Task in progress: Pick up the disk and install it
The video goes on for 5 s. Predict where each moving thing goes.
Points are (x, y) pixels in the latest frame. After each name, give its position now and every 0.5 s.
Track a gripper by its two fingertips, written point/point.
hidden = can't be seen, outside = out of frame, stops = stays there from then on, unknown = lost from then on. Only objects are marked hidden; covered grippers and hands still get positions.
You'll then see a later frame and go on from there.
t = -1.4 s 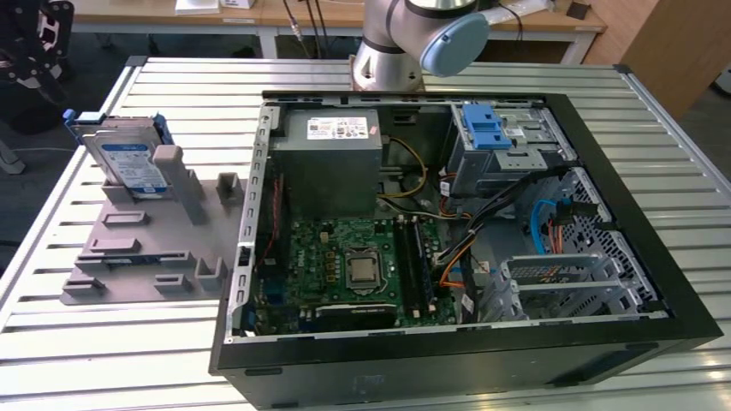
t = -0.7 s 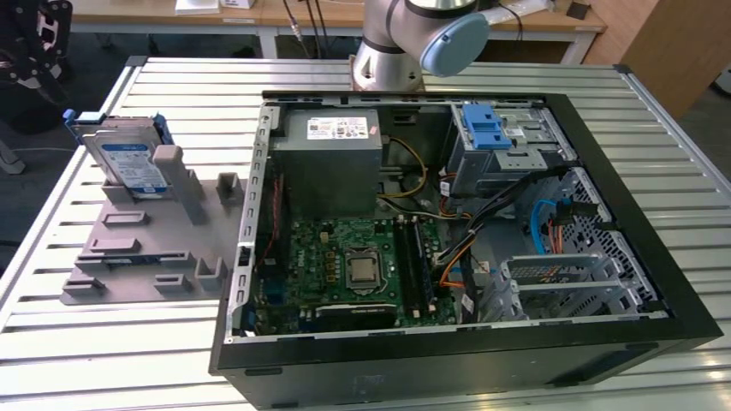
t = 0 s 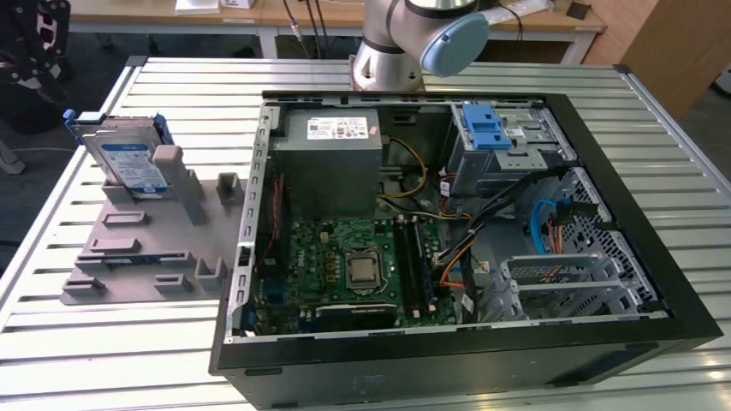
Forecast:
gripper: (61, 103)/(61, 103) (61, 103)/(60, 103) (61, 103)/(60, 103) (61, 103)/(60, 104) (61, 104)/(61, 104) (65, 104)/(65, 105) (67, 106)/(67, 106) (71, 105)/(71, 105) (76, 106)/(76, 106) (83, 106)/(77, 113) (90, 103)/(76, 122)

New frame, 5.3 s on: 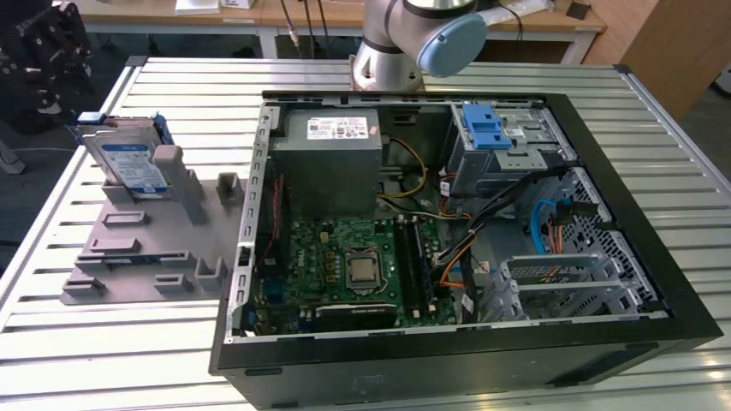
gripper: (94, 104)/(77, 127) (97, 105)/(80, 131) (99, 110)/(84, 135) (103, 114)/(89, 139) (106, 119)/(92, 145) (109, 124)/(96, 150) (111, 127)/(98, 153) (112, 129)/(99, 154) (111, 133)/(101, 154) stops

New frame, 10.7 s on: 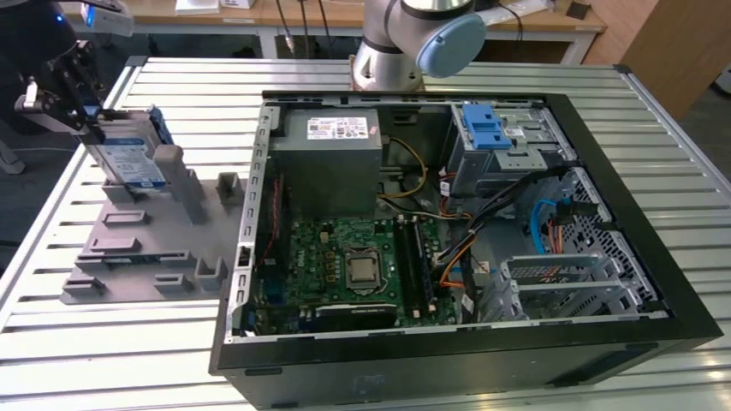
gripper: (106, 131)/(99, 145) (106, 130)/(98, 144) (105, 129)/(98, 143) (104, 128)/(97, 142) (104, 127)/(96, 141) (103, 125)/(95, 139) (102, 124)/(95, 138) (101, 123)/(94, 137) (100, 121)/(93, 135) stops

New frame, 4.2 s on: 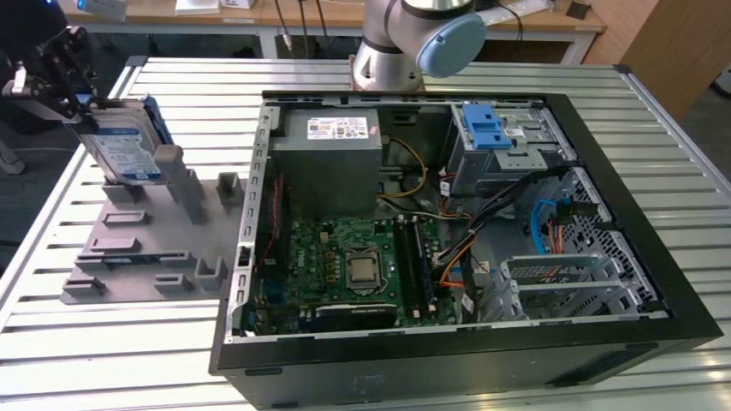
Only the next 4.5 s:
hard disk in blue caddy: (118, 139) (117, 138) (116, 135) (115, 133) (114, 131) (113, 129) (112, 127) stops
gripper: (100, 121)/(92, 135) (99, 119)/(91, 133) (97, 116)/(89, 130) (96, 114)/(88, 128) (94, 112)/(86, 126) (93, 110)/(85, 124) (92, 108)/(84, 122) (91, 106)/(82, 120) stops

